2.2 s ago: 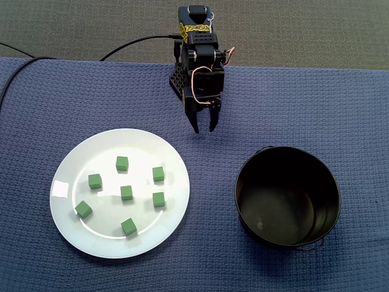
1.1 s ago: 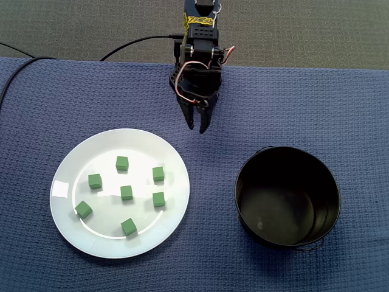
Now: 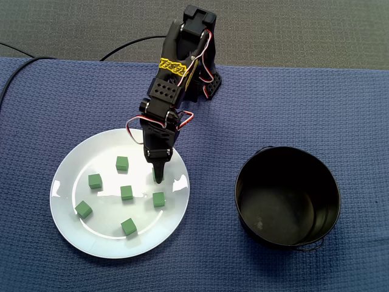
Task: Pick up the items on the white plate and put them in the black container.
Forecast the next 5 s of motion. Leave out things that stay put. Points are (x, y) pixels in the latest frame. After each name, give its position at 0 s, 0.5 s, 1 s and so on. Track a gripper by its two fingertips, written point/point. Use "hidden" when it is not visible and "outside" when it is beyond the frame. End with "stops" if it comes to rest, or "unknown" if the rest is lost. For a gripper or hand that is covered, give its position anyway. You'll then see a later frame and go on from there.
green cube: (159, 174) (156, 170) (154, 167) (164, 138) (232, 67) (279, 130) (280, 173) (276, 193) (277, 197) stops
gripper: (157, 159)/(156, 173) (156, 165)/(155, 175) (156, 165)/(156, 167) (134, 138)/(133, 139) (226, 60)/(228, 59) (282, 131)/(284, 130) (269, 179)/(271, 179) (267, 172)/(286, 171) (170, 126)/(194, 133) (107, 124)/(107, 125) (97, 141)/(108, 145)

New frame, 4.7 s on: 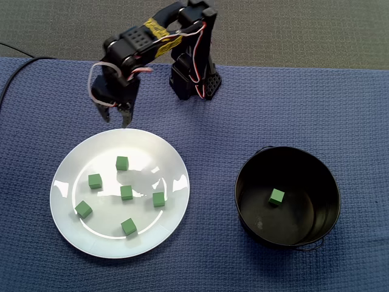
green cube: (122, 163) (122, 163) (122, 163) (122, 163) (110, 159) (107, 150) (227, 163) (295, 184) (290, 208) (299, 215) (308, 221)
gripper: (107, 125)/(111, 126) (98, 149)/(112, 154) (104, 161)/(130, 172) (108, 168)/(124, 175) (112, 165)/(114, 166) (69, 134)/(69, 135) (272, 114)/(275, 113) (283, 195)/(285, 195) (269, 179)/(300, 191) (163, 134)/(150, 159) (148, 170)/(134, 207)

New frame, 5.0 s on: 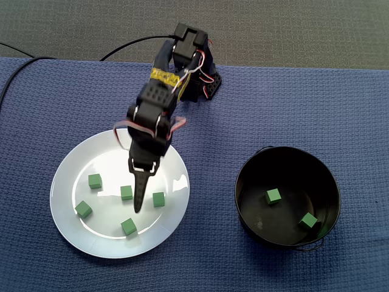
green cube: (159, 200) (159, 200) hidden (158, 203) (117, 176) (209, 120) (294, 140) (300, 184) (298, 192) stops
gripper: (148, 170)/(134, 207) (158, 184)/(151, 219) (162, 195)/(160, 220) (161, 197)/(161, 199) (140, 188)/(139, 190) (169, 123)/(169, 122) (307, 147)/(310, 146) (289, 183)/(292, 184) (259, 154)/(292, 161) (135, 126)/(135, 156) (121, 162)/(116, 196)

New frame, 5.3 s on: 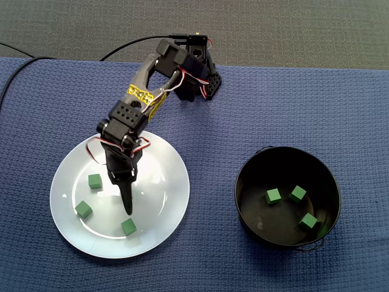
green cube: hidden hidden (126, 193) (158, 171) (210, 134) (262, 98) (284, 128) (286, 201) (287, 216) stops
gripper: (125, 173)/(124, 208) (125, 181)/(126, 212) (124, 184)/(124, 200) (122, 187)/(122, 190) (89, 161)/(88, 162) (182, 84)/(183, 83) (291, 165)/(293, 164) (268, 194)/(287, 199) (199, 130)/(234, 152) (62, 121)/(44, 151) (86, 145)/(77, 179)

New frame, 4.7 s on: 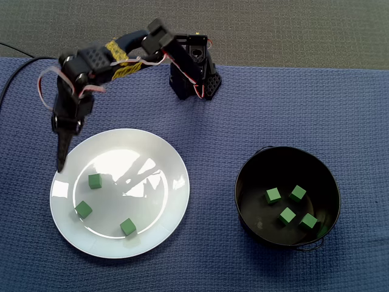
green cube: (95, 181) (95, 181) (95, 181) (95, 181) (95, 181) hidden (146, 105) (279, 153) (287, 193) (297, 203) (297, 203)
gripper: (66, 136)/(51, 169) (90, 152)/(84, 184) (92, 163)/(89, 190) (97, 166)/(95, 186) (97, 168)/(97, 170) (82, 161)/(82, 163) (150, 90)/(151, 89) (279, 166)/(282, 165) (275, 187)/(288, 188) (223, 151)/(250, 151) (99, 164)/(102, 186)

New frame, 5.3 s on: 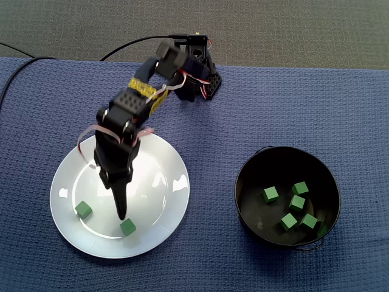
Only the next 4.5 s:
green cube: (297, 203) (297, 203) (297, 203) (297, 203) (297, 203) (297, 203) (297, 203) (298, 203) (302, 203) (306, 203)
green cube: (128, 227) (128, 227) (128, 227) (126, 224) (121, 218) (196, 196) (270, 175) (311, 168) (301, 182) (292, 197)
gripper: (107, 188)/(112, 214) (109, 205)/(121, 228) (122, 213)/(136, 234) (122, 220)/(132, 236) (119, 216)/(120, 217) (70, 152)/(69, 153) (252, 99)/(254, 97) (302, 194)/(305, 193) (274, 196)/(298, 192) (99, 149)/(121, 160)

